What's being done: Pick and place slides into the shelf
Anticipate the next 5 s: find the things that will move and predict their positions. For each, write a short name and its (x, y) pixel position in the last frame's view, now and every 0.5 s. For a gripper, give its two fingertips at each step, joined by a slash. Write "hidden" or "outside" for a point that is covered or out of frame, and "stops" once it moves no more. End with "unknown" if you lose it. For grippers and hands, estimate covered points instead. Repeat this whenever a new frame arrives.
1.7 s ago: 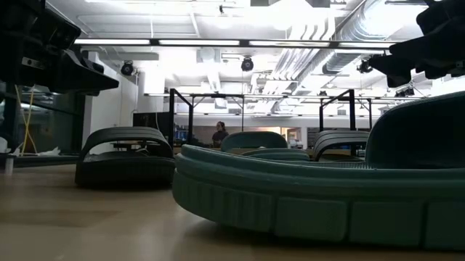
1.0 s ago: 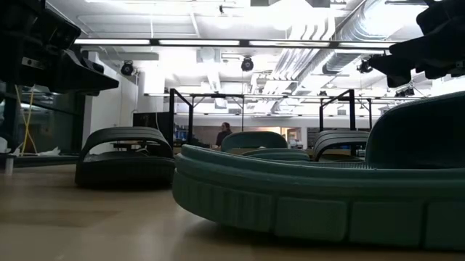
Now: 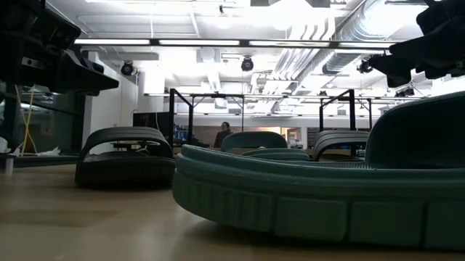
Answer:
robot's left gripper: (117, 87)/(115, 87) (117, 87)/(115, 87) (117, 87)/(115, 87) (118, 85)/(116, 85) (118, 86)/(116, 86) (118, 84)/(117, 84) (121, 70)/(120, 69) (122, 47)/(118, 43) (128, 23)/(114, 4) (148, 12)/outside (156, 17)/outside
robot's right gripper: (388, 51)/(369, 63) (388, 51)/(369, 63) (388, 52)/(369, 63) (388, 51)/(369, 63) (388, 50)/(368, 62) (387, 49)/(368, 61) (387, 50)/(368, 62) (386, 50)/(367, 63) (386, 31)/(367, 47) (390, 5)/(370, 23) outside/(359, 2)

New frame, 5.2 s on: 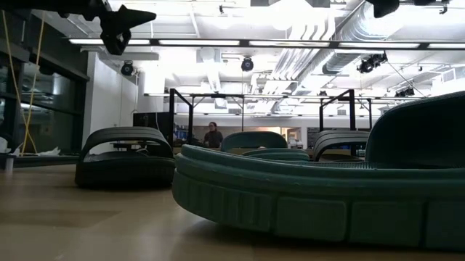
green slide sandal: (352, 181) (352, 181) (352, 181) (352, 181) (352, 181) (352, 181) (352, 181) (349, 182) (343, 183) (337, 171) hidden
robot's right gripper: outside outside outside outside outside/(453, 12) outside outside outside/(464, 126) outside/(427, 127) (460, 135)/(444, 129) (431, 128)/(429, 128)

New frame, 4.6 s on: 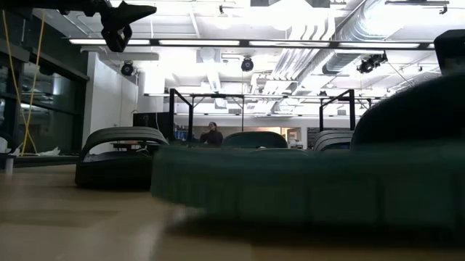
green slide sandal: (336, 167) hidden hidden hidden hidden hidden hidden hidden hidden (275, 2) (271, 5)
robot's left gripper: (156, 10)/outside (156, 10)/outside (154, 2)/outside outside outside outside outside outside outside stops
robot's right gripper: (454, 133)/(450, 132) (421, 127)/(421, 127) (403, 27)/(402, 27) outside outside outside outside outside outside outside outside

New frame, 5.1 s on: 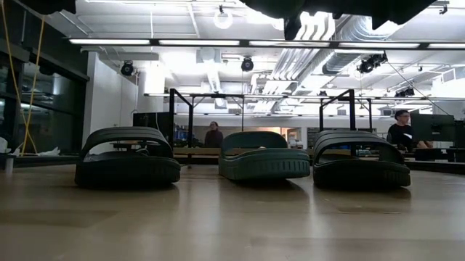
green slide sandal: (270, 5) (269, 7) (267, 8) (267, 9) (268, 11) (270, 15) (254, 22) (222, 29) (206, 26) (215, 25) (233, 36)
robot's left gripper: outside outside outside outside outside outside outside outside outside/(183, 0) (206, 4)/(205, 11) (234, 21)/(233, 28)
robot's right gripper: outside outside outside outside outside (262, 16)/(264, 22) (279, 18)/(281, 23) (289, 21)/(290, 25) (289, 18)/(290, 23) (289, 17)/(290, 22) (288, 5)/(289, 10)

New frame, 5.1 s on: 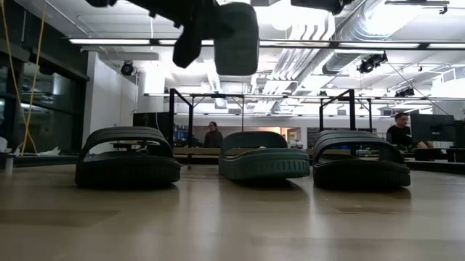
green slide sandal: (236, 39) (246, 59) (272, 69) (297, 79) (302, 88) (303, 95) (309, 104) (311, 107) (311, 110) (312, 115) (315, 121)
robot's left gripper: (236, 27)/(235, 34) (246, 47)/(246, 54) (270, 59)/(269, 66) (299, 69)/(298, 76) (307, 77)/(307, 84) (304, 83)/(304, 88) (313, 92)/(314, 98) (317, 93)/(317, 99) (314, 96)/(315, 101) (315, 97)/(316, 103) (319, 93)/(322, 106)
robot's right gripper: outside/(290, 3) outside outside outside outside outside outside stops

